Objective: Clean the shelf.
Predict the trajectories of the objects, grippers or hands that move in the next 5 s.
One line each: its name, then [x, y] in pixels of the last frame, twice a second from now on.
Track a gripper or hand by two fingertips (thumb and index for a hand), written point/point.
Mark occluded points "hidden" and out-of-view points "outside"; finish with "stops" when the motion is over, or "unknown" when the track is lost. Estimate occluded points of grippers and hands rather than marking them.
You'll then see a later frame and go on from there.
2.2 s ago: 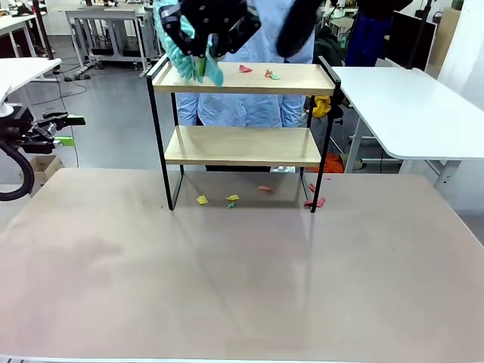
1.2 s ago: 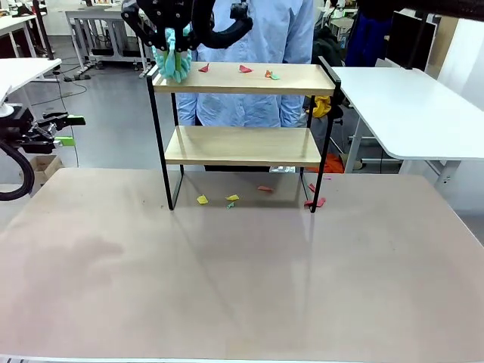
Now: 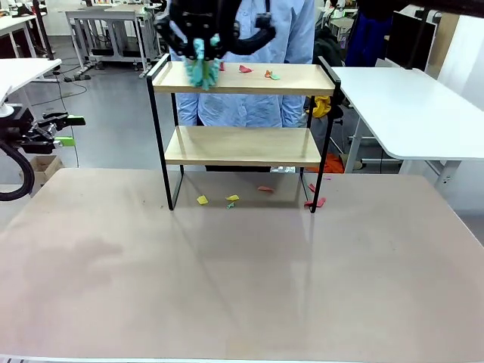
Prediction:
turquoise microfiber duster: [203, 64] [251, 64] [300, 64] [320, 59] [263, 75] [283, 164] [354, 251] [377, 277] stops
pink paper scrap: [220, 67] hidden hidden [301, 174] stops
red paper scrap: [245, 69] [294, 124] [343, 178] [372, 211] stops
orange paper scrap: [268, 73] [290, 121] [312, 169] [324, 198] [324, 199] hidden [324, 199] stops
green paper scrap: [275, 76] [291, 106] [307, 136] [316, 154] stops
robot's right gripper: [204, 76]/[197, 75] [280, 78]/[273, 77] [354, 84]/[347, 83] [344, 85]/[337, 84] [290, 59]/[284, 57] [362, 169]/[360, 170] [468, 260]/[468, 264] outside stops

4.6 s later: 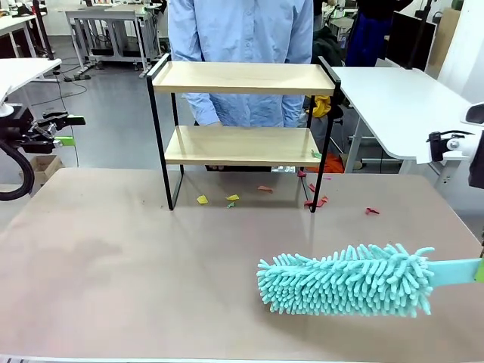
turquoise microfiber duster: [377, 278] [377, 278] [377, 278] [363, 272] [298, 237] [245, 219] [236, 219] [222, 213] [211, 204] [201, 201] [190, 200]
human hand: [226, 155]/[222, 169] [228, 163]/[224, 175] [229, 168]/[225, 178] [229, 163]/[226, 174] [227, 137]/[227, 151] [206, 141]/[201, 155] outside outside outside outside outside
robot's right gripper: outside outside outside outside [384, 253]/[380, 255] [271, 255]/[264, 255] [261, 257]/[255, 257] [246, 251]/[239, 251] [220, 235]/[214, 235] [204, 220]/[198, 219] [185, 232]/[180, 232]

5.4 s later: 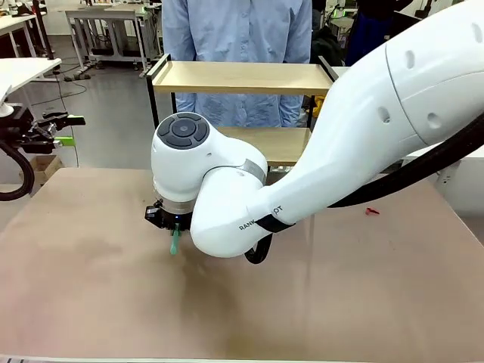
turquoise microfiber duster: [183, 203] [188, 200] [232, 195] [277, 195] [301, 198] [302, 193] [305, 203] [309, 216] [373, 228] [432, 233] [434, 235]
robot's right gripper: [177, 235]/[172, 234] [186, 230]/[181, 229] [240, 228]/[235, 227] [289, 227]/[284, 226] [316, 231]/[311, 230] [314, 225]/[308, 224] [332, 219]/[327, 219] [366, 233]/[363, 235] [470, 240]/[470, 242] outside outside

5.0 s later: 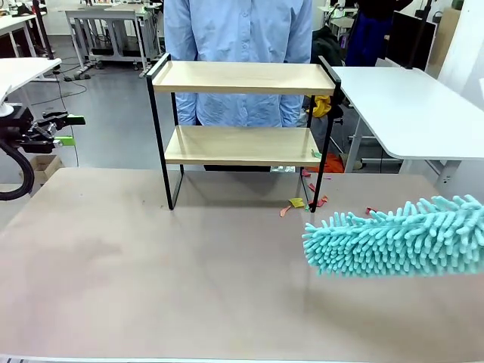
turquoise microfiber duster: [434, 235] [432, 232] [422, 217] [356, 183] [314, 176] [301, 180] stops
robot's left gripper: [76, 142]/[86, 122] [76, 142]/[86, 122] [67, 146]/[78, 124] [68, 175]/[76, 147] [80, 170]/[78, 144] [80, 172]/[79, 146] [123, 189]/[129, 162] [161, 207]/[172, 181] [191, 200]/[199, 177] [216, 198]/[224, 177] [238, 192]/[243, 177]
robot's right gripper: outside outside outside [446, 165]/[448, 168] [383, 174]/[385, 177] stops

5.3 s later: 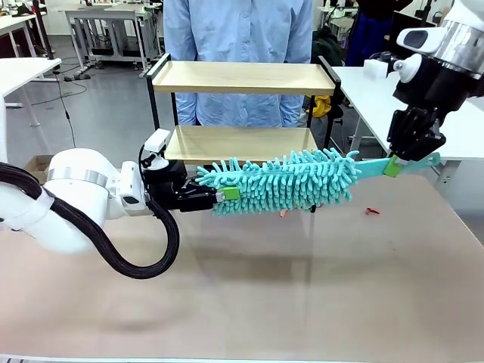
turquoise microfiber duster: [303, 179] [304, 180] [305, 182] [306, 184] [307, 186] [307, 185] [286, 83] [172, 11] [61, 11] [44, 43] [45, 82]
robot's left gripper: [246, 190]/[248, 181] [248, 191]/[249, 188] [247, 193]/[249, 189] [247, 194]/[249, 190] [248, 194]/[249, 190] [248, 193]/[249, 189] [224, 100]/[225, 97] outside outside [8, 51]/[1, 52] [19, 100]/[12, 100]
robot's right gripper: [384, 174]/[386, 177] [384, 174]/[386, 177] [382, 169]/[391, 181] [390, 128]/[399, 140] [470, 44]/outside outside stops

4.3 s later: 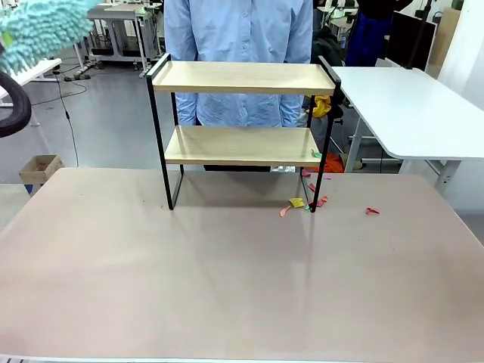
turquoise microfiber duster: [44, 25] [44, 70] [47, 101] [44, 101] [41, 101] [44, 101] [48, 102] [52, 103] [56, 106] [67, 106] [71, 105]
human hand: outside outside outside outside [103, 132]/[113, 150] [97, 116]/[108, 134] [89, 96]/[101, 113] [81, 75]/[94, 92] [84, 73]/[97, 90] [96, 75]/[108, 92] [103, 79]/[114, 95]
robot's left gripper: [4, 32]/outside [20, 83]/[13, 83] [29, 111]/[23, 111] [23, 111]/[17, 111] [24, 111]/[18, 111] [24, 111]/[18, 111] [31, 112]/[16, 113] [27, 85]/[8, 93] outside outside outside

